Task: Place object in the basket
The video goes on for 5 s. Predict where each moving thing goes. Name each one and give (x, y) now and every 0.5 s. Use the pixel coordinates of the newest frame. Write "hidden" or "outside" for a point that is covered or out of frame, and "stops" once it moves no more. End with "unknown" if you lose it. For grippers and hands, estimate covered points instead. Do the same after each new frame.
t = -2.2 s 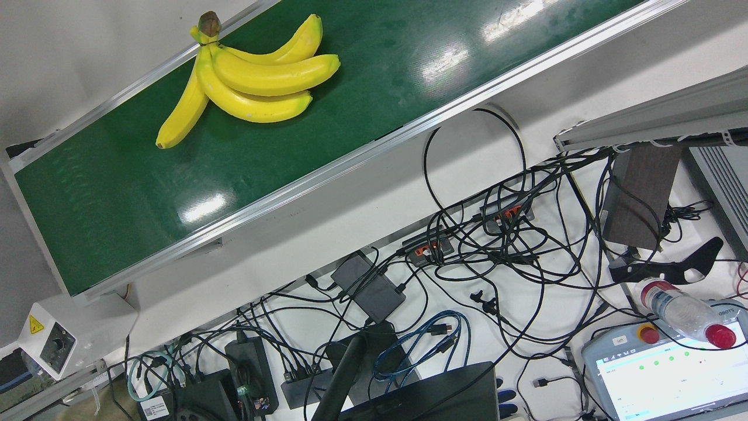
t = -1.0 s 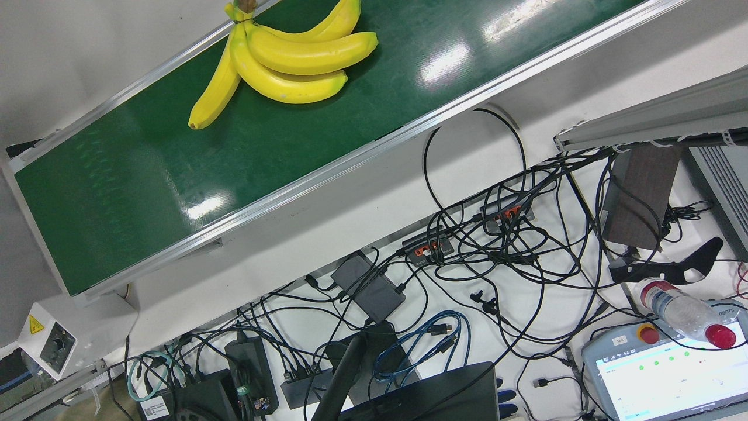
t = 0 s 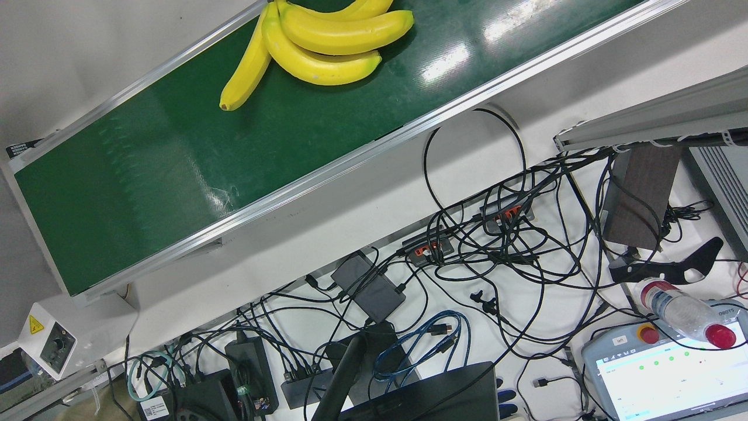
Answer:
yellow banana bunch: (318, 41) (334, 34) (351, 26) (366, 21) (379, 16) (390, 12) (400, 9) (410, 6) (401, 6) (386, 7) (403, 4)

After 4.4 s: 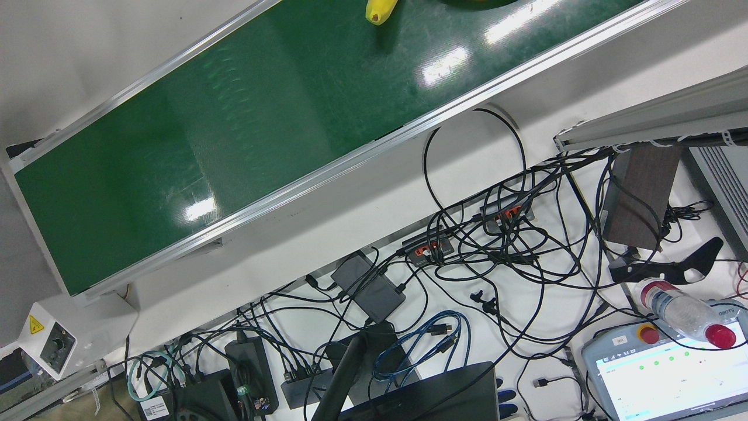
yellow banana bunch: (382, 8) (398, 5) (411, 2) hidden hidden hidden hidden hidden hidden hidden hidden

